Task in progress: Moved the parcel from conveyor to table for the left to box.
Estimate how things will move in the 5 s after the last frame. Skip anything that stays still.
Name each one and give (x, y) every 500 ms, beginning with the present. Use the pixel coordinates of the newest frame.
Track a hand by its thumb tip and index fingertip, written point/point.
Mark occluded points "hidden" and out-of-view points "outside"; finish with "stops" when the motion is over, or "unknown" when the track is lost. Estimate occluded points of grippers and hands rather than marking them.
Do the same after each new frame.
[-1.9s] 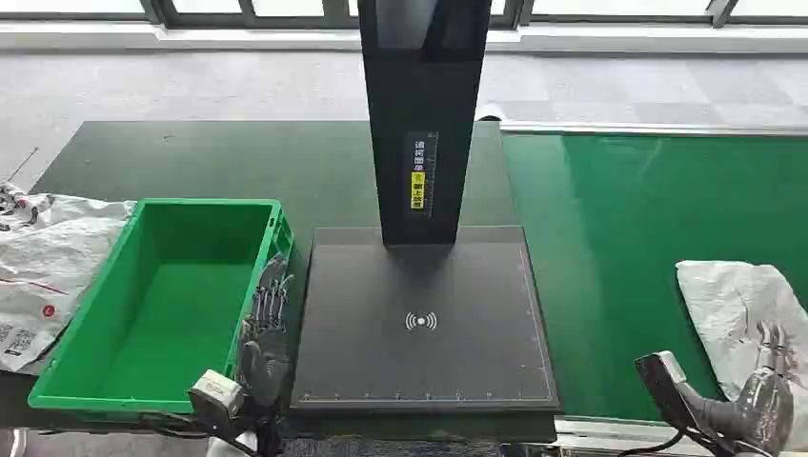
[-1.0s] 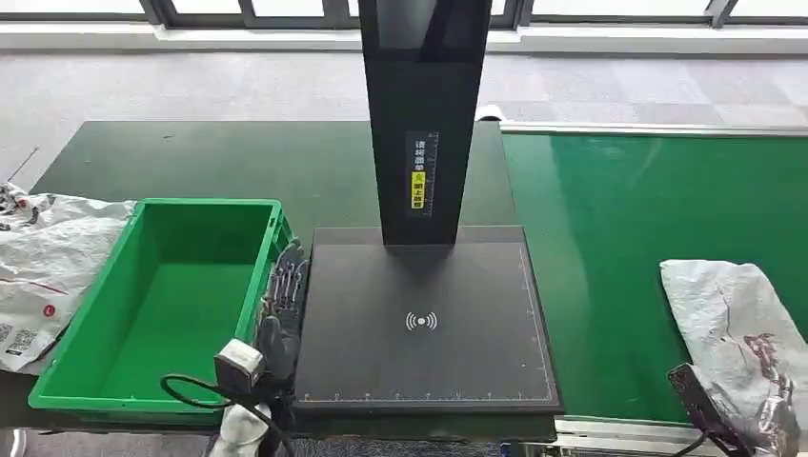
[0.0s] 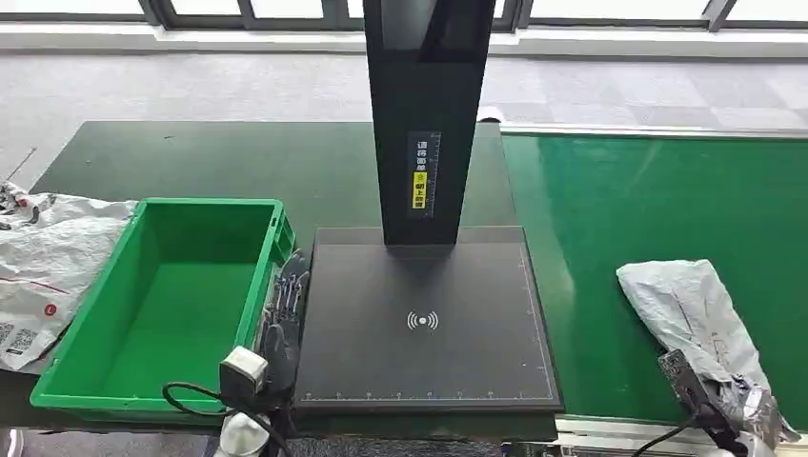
grey-white plastic parcel: (702, 338) (646, 279) (517, 242) (398, 278) (390, 307) (395, 309) (395, 312) (394, 312) (391, 310) (382, 311) (363, 319)
bulky grey-white plastic parcel: hidden hidden hidden hidden (804, 307) (802, 312) (799, 318) (797, 324) (794, 330) (792, 335) (789, 340)
left robot hand: (274, 327)/(298, 252) (268, 335)/(291, 252) (254, 341)/(282, 252) (254, 335)/(280, 252) (255, 335)/(280, 250) (242, 338)/(259, 250) (304, 331)/(293, 247) (439, 377)/(432, 297) (437, 377)/(448, 303) (432, 366)/(450, 310) (417, 347)/(431, 314)
right robot hand: (708, 384)/(734, 380) (686, 343)/(715, 333) (590, 321)/(610, 297) (480, 332)/(493, 297) (453, 360)/(468, 298) (438, 366)/(484, 283) (444, 393)/(481, 270) (428, 389)/(472, 270) (426, 392)/(469, 269) (425, 389)/(467, 264) (426, 379)/(468, 256)

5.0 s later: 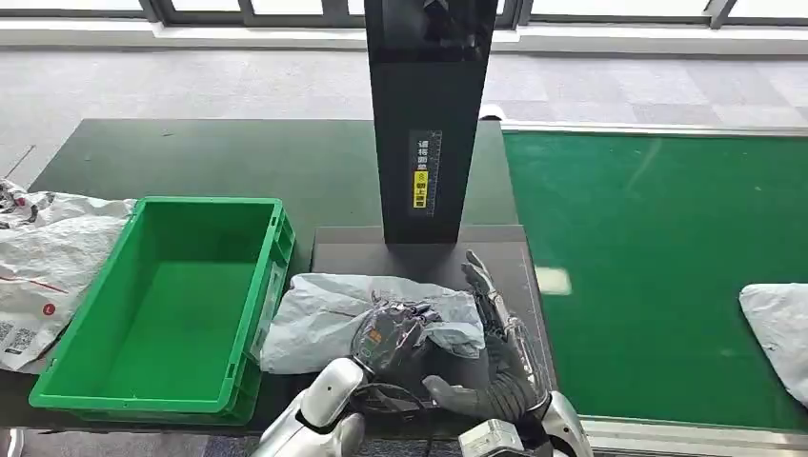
grey-white plastic parcel: (366, 322) (316, 275) (267, 242) (218, 236) (170, 231) (157, 223) (176, 213) (194, 226) (214, 252) (227, 276) (227, 276)
bulky grey-white plastic parcel: (789, 340) (786, 343) (782, 347) (778, 350) (773, 353) (768, 355) (760, 356) (755, 357) (749, 358) (742, 359) (735, 359)
left robot hand: (423, 350)/(438, 317) (337, 308)/(328, 277) (261, 277)/(236, 249) (208, 267)/(177, 248) (155, 257)/(119, 246) (146, 236)/(111, 229) (177, 204)/(145, 200) (195, 206)/(160, 186) (192, 209)/(142, 174) (137, 225)/(85, 175) (159, 285)/(177, 212)
right robot hand: (425, 379)/(467, 255) (429, 390)/(474, 266) (432, 398)/(478, 273) (431, 398)/(477, 272) (431, 399)/(476, 272) (430, 403)/(475, 274) (428, 411)/(472, 280) (430, 412)/(476, 280) (431, 410)/(478, 278) (434, 404)/(483, 273) (479, 380)/(537, 275)

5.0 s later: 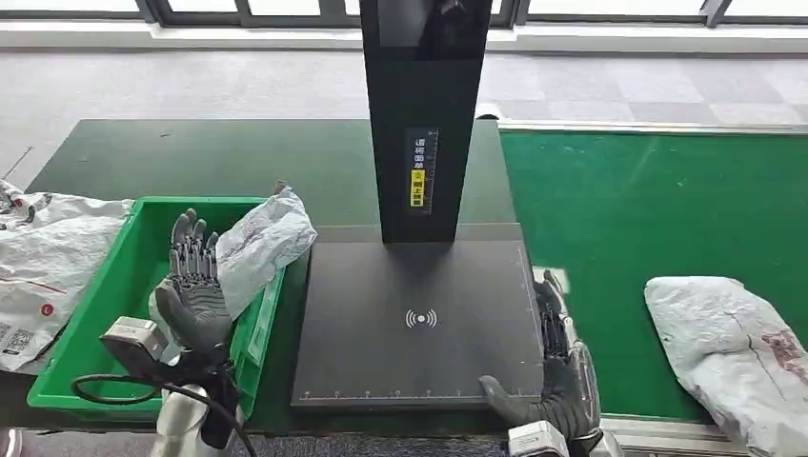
bulky grey-white plastic parcel: (735, 359) (727, 360) (719, 360) (711, 360) (705, 359) (700, 359) (691, 356) (674, 351) (669, 350) (697, 343) (631, 313)
long white parcel with red logo: hidden hidden hidden (805, 302) (804, 302) (801, 302) (799, 302) (797, 303) (794, 306) (792, 309) (788, 313)
left robot hand: (162, 289)/(184, 215) (227, 321)/(261, 231) (246, 333)/(283, 240) (254, 341)/(295, 245) (258, 345)/(301, 248) (264, 350)/(308, 252) (269, 350)/(313, 252) (275, 351)/(317, 255) (279, 348)/(319, 255) (275, 348)/(314, 254) (271, 352)/(307, 259)
right robot hand: (482, 379)/(540, 275) (500, 361)/(572, 275) (544, 370)/(623, 294) (570, 368)/(652, 305) (615, 373)/(698, 330) (680, 387)/(766, 367) (700, 391)/(775, 386) (703, 384)/(736, 385) (701, 381)/(732, 381) (717, 375)/(765, 380) (655, 352)/(732, 366)

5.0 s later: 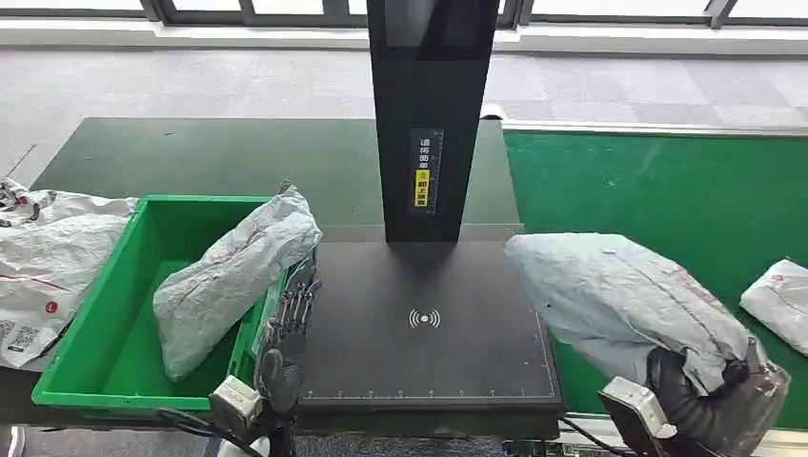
bulky grey-white plastic parcel: (631, 313) (588, 321) (471, 299) (442, 280) (424, 290) (405, 300) (404, 302) (404, 307) (408, 322) (420, 345) (426, 358)
long white parcel with red logo: (788, 313) (784, 316) (780, 318) (776, 322) (772, 324) (768, 327) (763, 329) (757, 332) (753, 334) (748, 337) (742, 338)
left robot hand: (271, 352)/(307, 259) (280, 346)/(317, 252) (316, 324)/(359, 239) (322, 323)/(364, 241) (314, 333)/(356, 247) (307, 342)/(348, 254) (303, 350)/(346, 255) (316, 329)/(339, 238) (320, 322)/(339, 234) (331, 319)/(342, 232) (350, 321)/(356, 238)
right robot hand: (655, 352)/(732, 366) (621, 366)/(696, 370) (515, 307)/(555, 290) (480, 288)/(513, 271) (441, 340)/(473, 286) (401, 391)/(433, 300) (399, 404)/(423, 303) (408, 430)/(436, 297) (416, 442)/(444, 294) (432, 449)/(463, 296) (437, 432)/(473, 303)

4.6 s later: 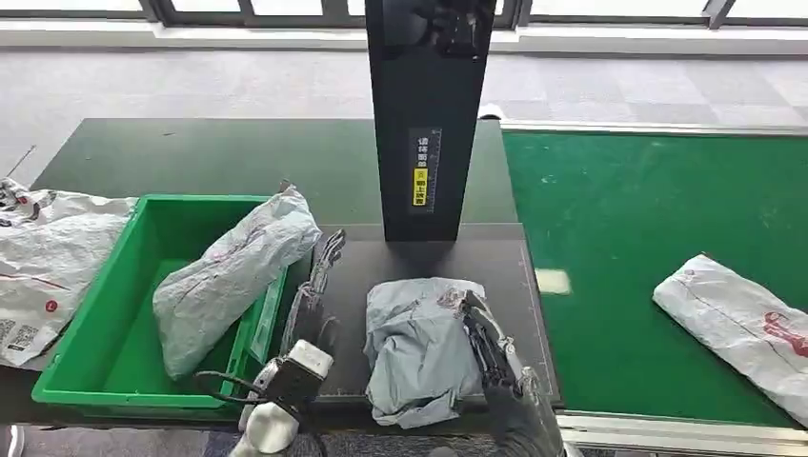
bulky grey-white plastic parcel: (423, 350) (427, 360) (431, 371) (433, 373) (435, 375) (437, 377) (448, 381) (444, 380) (413, 358) (367, 331) (319, 311)
long white parcel with red logo: (747, 337) (740, 338) (734, 340) (726, 341) (718, 342) (711, 343) (705, 344) (698, 345) (692, 345) (683, 345) (673, 345)
left robot hand: (333, 318)/(342, 231) (355, 321)/(359, 240) (376, 324)/(376, 249) (392, 353)/(400, 281) (407, 382)/(423, 314) (423, 410)/(447, 346) (430, 400)/(449, 357) (428, 388)/(445, 353) (398, 354)/(409, 317) (348, 321)/(347, 284) (292, 298)/(280, 263)
right robot hand: (436, 451)/(467, 297) (437, 427)/(474, 305) (438, 404)/(481, 313) (452, 395)/(502, 295) (465, 386)/(523, 277) (478, 377)/(544, 259) (484, 381)/(555, 261) (488, 379)/(562, 261) (489, 382)/(568, 262) (494, 388)/(576, 265) (501, 394)/(585, 266)

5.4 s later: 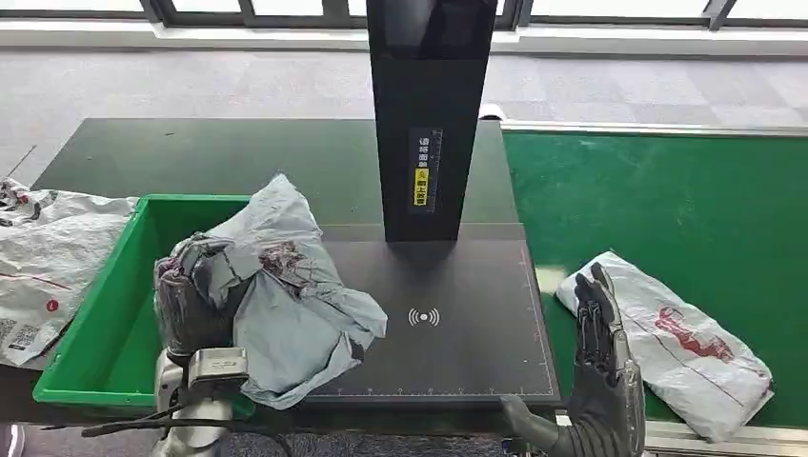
bulky grey-white plastic parcel: (280, 294) (237, 212) (208, 183) (208, 208) (204, 231) (200, 245) stops
long white parcel with red logo: (665, 345) (655, 343) (645, 343) (638, 343) (629, 342) (621, 340) (614, 339) (605, 338) (598, 337) (594, 337) (591, 337)
left robot hand: (247, 280)/(227, 246) (199, 192)/(177, 155) (177, 154)/(144, 128) (179, 186)/(146, 160) (177, 201)/(102, 159) (157, 228)/(70, 168) (138, 271)/(87, 187) (197, 300)/(192, 216) (245, 314)/(259, 235) (264, 314)/(275, 236) (276, 310)/(284, 236)
right robot hand: (506, 399)/(592, 268) (508, 395)/(592, 264) (502, 393)/(587, 260) (502, 395)/(587, 263) (505, 397)/(593, 268) (512, 392)/(603, 270) (533, 369)/(629, 270) (573, 346)/(663, 286) (590, 344)/(661, 297) (586, 345)/(640, 307) (583, 346)/(625, 322)

